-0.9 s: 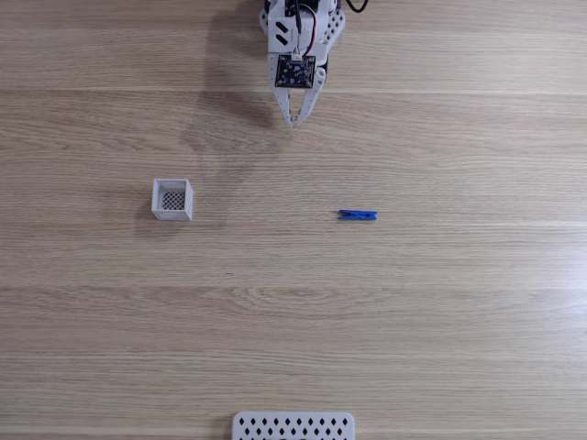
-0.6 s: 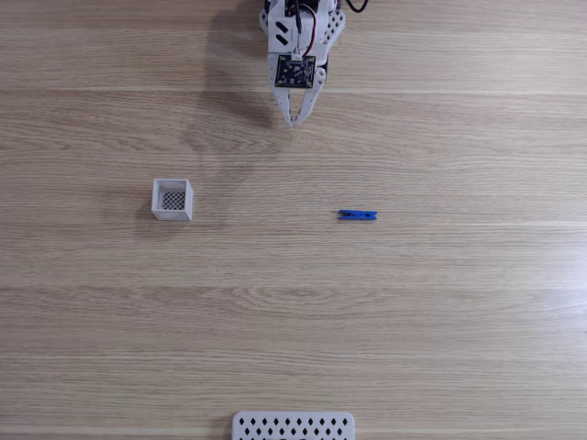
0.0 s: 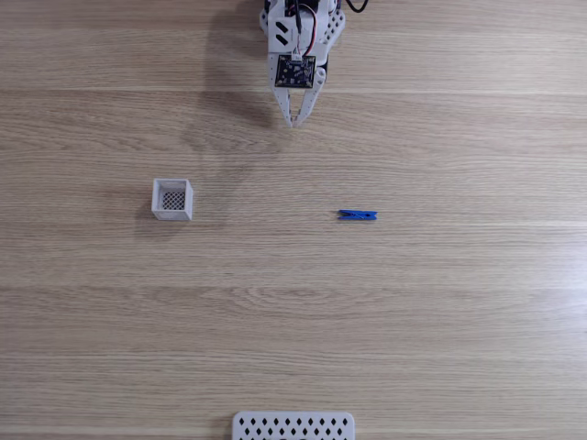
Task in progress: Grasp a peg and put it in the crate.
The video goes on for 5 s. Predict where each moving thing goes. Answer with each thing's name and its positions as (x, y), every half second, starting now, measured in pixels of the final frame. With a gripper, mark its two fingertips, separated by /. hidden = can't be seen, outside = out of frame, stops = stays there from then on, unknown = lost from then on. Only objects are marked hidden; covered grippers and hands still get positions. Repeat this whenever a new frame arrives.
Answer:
gripper: (293, 124)/(293, 124) (293, 124)/(293, 124) (293, 124)/(293, 124) (293, 124)/(293, 124) (293, 124)/(293, 124) (292, 115)/(292, 115) (287, 143)/(287, 143) (320, 152)/(320, 152) (335, 184)/(335, 182) (348, 223)/(352, 191) (368, 222)/(372, 190)

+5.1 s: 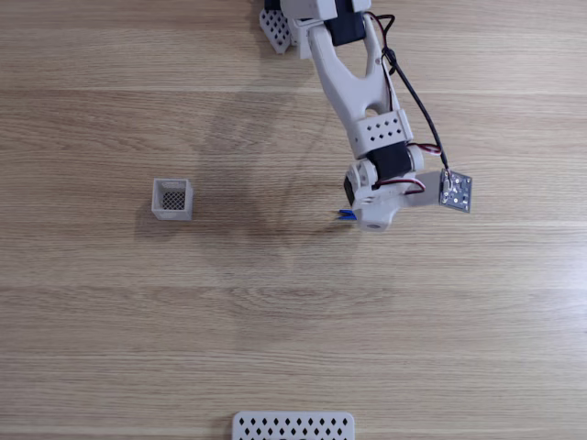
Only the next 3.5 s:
blue clothes peg: (358, 214) (358, 214) (356, 215) (313, 229) (252, 227) (180, 197) (160, 190) (156, 188)
gripper: (367, 222)/(371, 189) (355, 224)/(358, 210) (352, 216)/(353, 210) (328, 239)/(331, 234) (200, 209)/(206, 209) (165, 191)/(171, 194) (164, 194)/(170, 197) (154, 188)/(162, 193)

